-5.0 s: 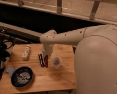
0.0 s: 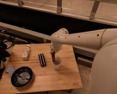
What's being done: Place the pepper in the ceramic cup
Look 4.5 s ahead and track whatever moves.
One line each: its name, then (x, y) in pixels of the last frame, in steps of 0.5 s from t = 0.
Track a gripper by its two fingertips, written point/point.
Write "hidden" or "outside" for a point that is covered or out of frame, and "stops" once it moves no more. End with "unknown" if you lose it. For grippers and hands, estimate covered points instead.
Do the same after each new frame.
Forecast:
dark red chili pepper: (54, 57) (54, 57) (54, 57) (54, 57) (54, 58) (54, 58) (54, 58) (56, 58) (57, 58) (57, 59)
robot's right gripper: (53, 52)/(54, 52) (54, 53)/(54, 53) (54, 53)/(55, 53) (54, 53)/(54, 53) (53, 53)/(54, 53) (52, 54)/(53, 53) (52, 54)/(53, 54) (53, 54)/(58, 54) (52, 54)/(63, 54) (51, 54)/(63, 54)

